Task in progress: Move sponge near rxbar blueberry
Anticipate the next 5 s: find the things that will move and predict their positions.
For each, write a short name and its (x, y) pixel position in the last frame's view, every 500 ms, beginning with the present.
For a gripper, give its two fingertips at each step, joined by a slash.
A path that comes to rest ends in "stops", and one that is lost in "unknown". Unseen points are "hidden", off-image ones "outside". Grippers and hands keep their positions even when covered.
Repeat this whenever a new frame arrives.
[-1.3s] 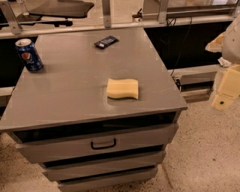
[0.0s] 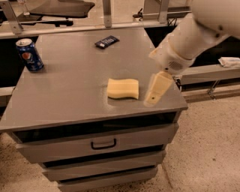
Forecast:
yellow sponge: (123, 89) (123, 89) (123, 88) (125, 85) (130, 77) (136, 69) (136, 62) (130, 54) (124, 46) (120, 43) (120, 44)
robot gripper with yellow fingers: (148, 105)/(150, 56) (132, 104)/(136, 60) (124, 101)/(127, 72) (122, 95)/(124, 80) (127, 87)/(129, 71) (134, 78)/(135, 62) (134, 71)/(135, 56) (128, 62)/(129, 48) (122, 54)/(123, 41) (119, 51)/(120, 38) (118, 52)/(119, 39)

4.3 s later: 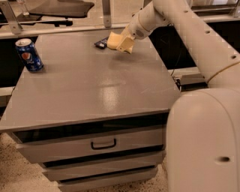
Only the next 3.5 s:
robot gripper with yellow fingers: (119, 51)/(120, 38) (119, 51)/(119, 39) (118, 52)/(119, 40) (117, 52)/(119, 40) (117, 55)/(122, 34) (119, 56)/(129, 25) (132, 50)/(143, 18) (143, 46)/(153, 14)

